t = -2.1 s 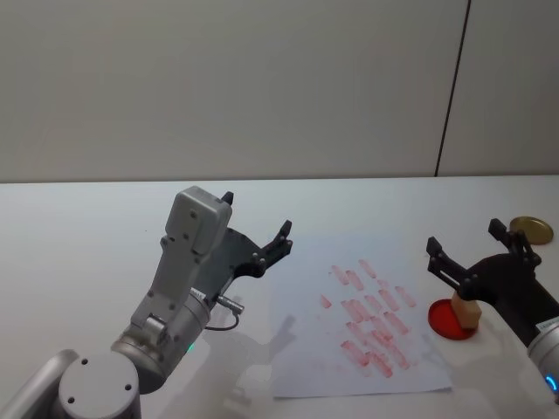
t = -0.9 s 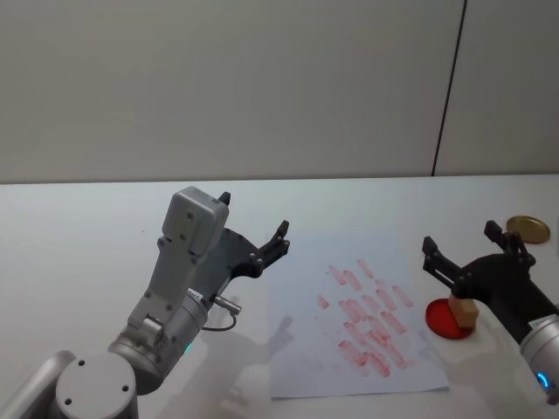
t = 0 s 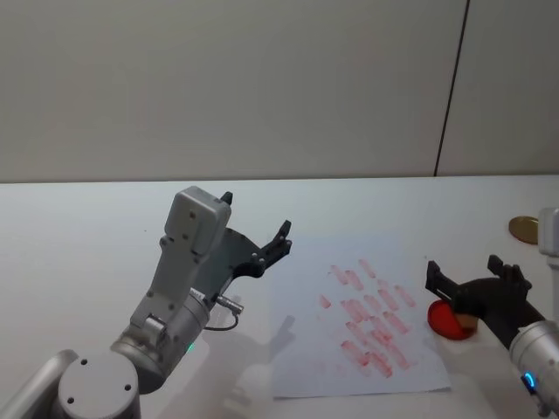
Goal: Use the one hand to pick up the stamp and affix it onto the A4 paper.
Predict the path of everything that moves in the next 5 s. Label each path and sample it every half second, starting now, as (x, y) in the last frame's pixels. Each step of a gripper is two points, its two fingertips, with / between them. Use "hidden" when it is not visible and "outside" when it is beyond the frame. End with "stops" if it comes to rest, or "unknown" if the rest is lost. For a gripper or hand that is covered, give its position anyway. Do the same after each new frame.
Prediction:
wooden stamp: (466, 309) (466, 309) (466, 309) (467, 308) (470, 310) (472, 312) (470, 302) (468, 265) (444, 269) (421, 273) (409, 289)
robot's right gripper: (423, 276)/(479, 269) (426, 295)/(480, 288) (432, 305)/(476, 301) (446, 308)/(466, 306) (456, 313)/(469, 312) (458, 320)/(471, 319) (456, 314)/(469, 313) (461, 256)/(474, 254) (448, 230)/(461, 227) (407, 264)/(418, 261) (392, 299)/(403, 296)

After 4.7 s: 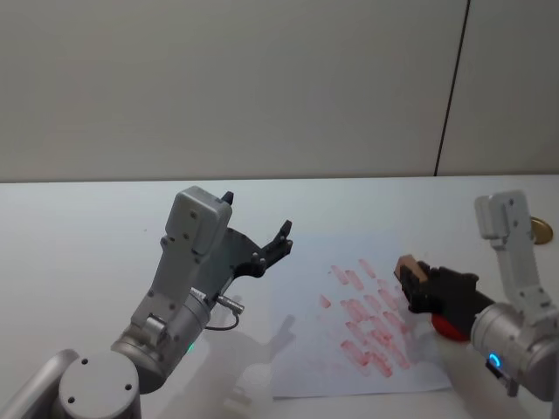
wooden stamp: (411, 275) (407, 299) (407, 309) (406, 314) (404, 311) (403, 295) (411, 241) (445, 237) (463, 271) (462, 285) (462, 298)
robot's right gripper: (398, 281)/(409, 278) (392, 307)/(403, 304) (395, 318)/(406, 315) (393, 328)/(404, 325) (391, 334)/(402, 331) (390, 313)/(401, 310) (395, 254)/(407, 250) (426, 250)/(438, 246) (444, 283)/(456, 280) (447, 304)/(459, 302) (434, 311)/(461, 306)

